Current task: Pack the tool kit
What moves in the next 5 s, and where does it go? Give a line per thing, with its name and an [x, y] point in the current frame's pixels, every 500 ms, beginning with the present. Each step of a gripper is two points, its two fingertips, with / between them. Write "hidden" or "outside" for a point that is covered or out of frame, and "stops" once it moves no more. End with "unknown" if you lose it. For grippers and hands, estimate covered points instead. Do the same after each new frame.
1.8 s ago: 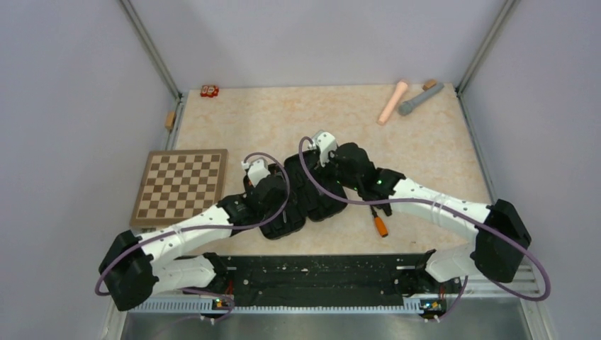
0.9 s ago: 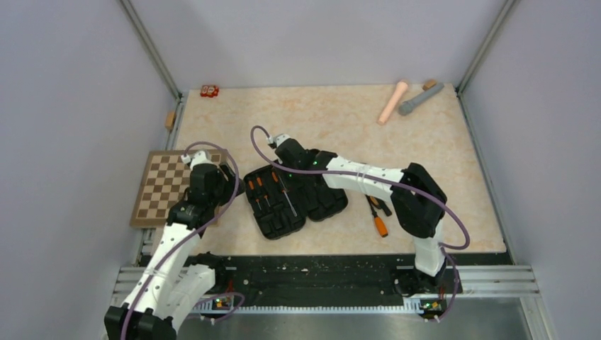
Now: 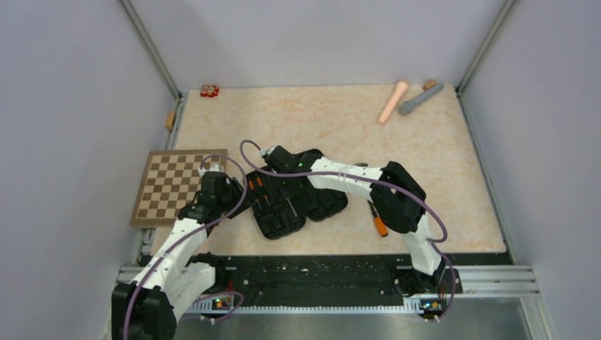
left gripper: [244, 188]/[251, 201] [246, 194]/[253, 205] [247, 197]/[253, 207] [247, 195]/[253, 204] [246, 192]/[253, 202] [248, 186]/[253, 195] [266, 172]/[263, 179] [272, 173]/[268, 179] [276, 175]/[270, 180] stops
right gripper: [282, 187]/[288, 191] [282, 187]/[288, 191] [283, 183]/[289, 187] [281, 186]/[288, 189] [280, 188]/[286, 192] [281, 189]/[287, 193] [291, 186]/[298, 189] [294, 193]/[300, 196] [295, 198]/[301, 201] [294, 204]/[300, 206] [294, 204]/[300, 205]

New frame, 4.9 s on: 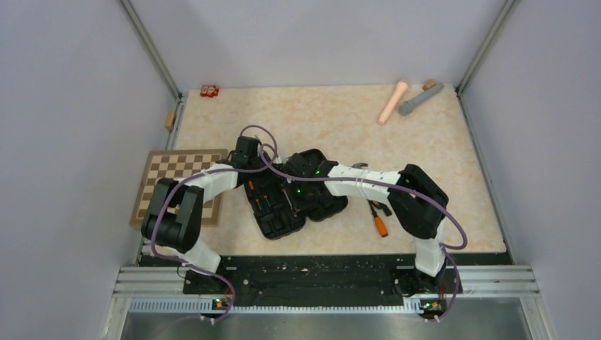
left gripper: [276, 177]/[270, 181] [275, 177]/[270, 182] [273, 175]/[270, 180] [273, 174]/[269, 180] [271, 175]/[269, 181] [270, 176]/[269, 182] [268, 177]/[267, 183] [261, 173]/[256, 180] [254, 174]/[251, 183] [239, 199]/[244, 208] [244, 203]/[248, 211]
right gripper: [294, 204]/[300, 206] [292, 202]/[299, 204] [289, 200]/[296, 202] [289, 200]/[296, 202] [289, 200]/[296, 202] [292, 199]/[299, 201] [294, 197]/[300, 199] [294, 186]/[301, 188] [291, 178]/[298, 181] [285, 181]/[292, 184] [283, 184]/[290, 187]

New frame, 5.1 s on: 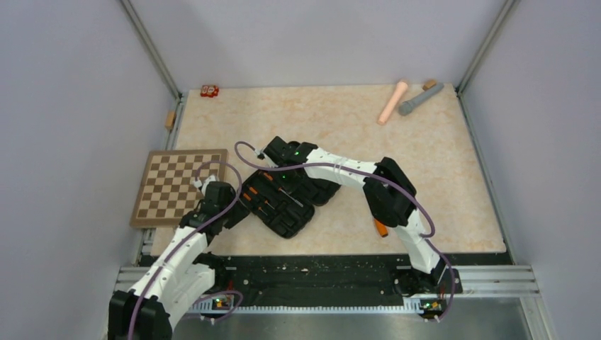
left gripper: [245, 204]/[249, 212] [246, 204]/[250, 212] [246, 204]/[250, 212] [247, 204]/[251, 212] [247, 204]/[251, 212] [246, 204]/[250, 212] [236, 196]/[242, 208] [219, 186]/[231, 203] [207, 181]/[225, 202] [204, 177]/[224, 199] [204, 177]/[224, 199]
right gripper: [283, 185]/[289, 188] [280, 179]/[286, 181] [280, 181]/[287, 184] [281, 185]/[287, 188] [282, 187]/[288, 190] [280, 189]/[286, 192] [278, 189]/[286, 192] [301, 186]/[313, 183] [336, 192]/[355, 184] [362, 216]/[388, 210] [362, 214]/[372, 210]

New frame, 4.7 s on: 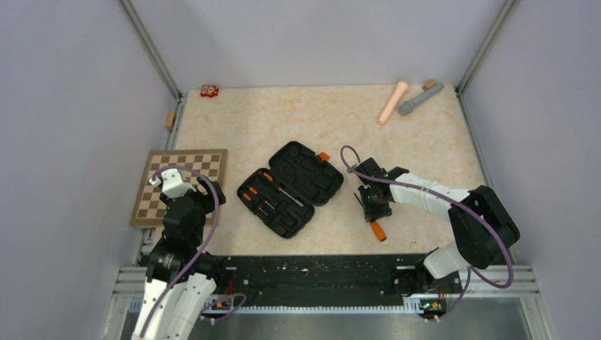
large orange-handled screwdriver: [370, 218] [358, 208] [333, 196] [299, 197] [285, 207] stops
right gripper: [368, 220]/[378, 215] [356, 209]/[366, 205] [330, 197]/[339, 193] [296, 199]/[304, 194] [282, 208]/[288, 203] [280, 207]/[289, 201] [281, 204]/[289, 199] [282, 201]/[289, 197] [282, 202]/[289, 198] [280, 202]/[288, 198] [277, 202]/[284, 198]

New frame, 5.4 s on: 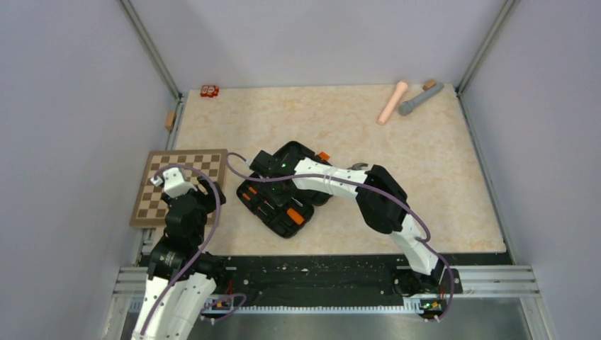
left gripper: [205, 177]/[225, 199] [219, 172]/[238, 194] [239, 178]/[243, 193] [255, 184]/[248, 194] [255, 187]/[249, 194] [254, 188]/[249, 195] [249, 175]/[243, 182] [253, 179]/[246, 185] [255, 185]/[249, 190] stops
right gripper: [276, 202]/[284, 198] [281, 198]/[288, 194] [288, 205]/[296, 202] [295, 212]/[302, 208] stops

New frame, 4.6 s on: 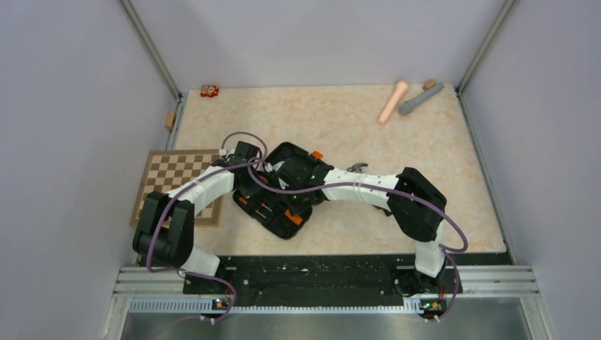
left gripper: [257, 189]/[251, 193] [257, 184]/[250, 189] [258, 175]/[250, 180] [260, 174]/[253, 179] [262, 177]/[254, 181] [262, 176]/[254, 180] [262, 175]/[254, 178] [261, 176]/[253, 180] [260, 183]/[252, 186] [257, 178]/[250, 182] [260, 177]/[252, 181]
right gripper: [295, 211]/[302, 208] [295, 208]/[302, 204] [300, 200]/[307, 196] [300, 198]/[307, 194] [297, 200]/[305, 197] [296, 201]/[304, 197] [296, 200]/[303, 196] [296, 199]/[303, 195] [296, 198]/[303, 195] [295, 193]/[302, 189] [295, 193]/[302, 189]

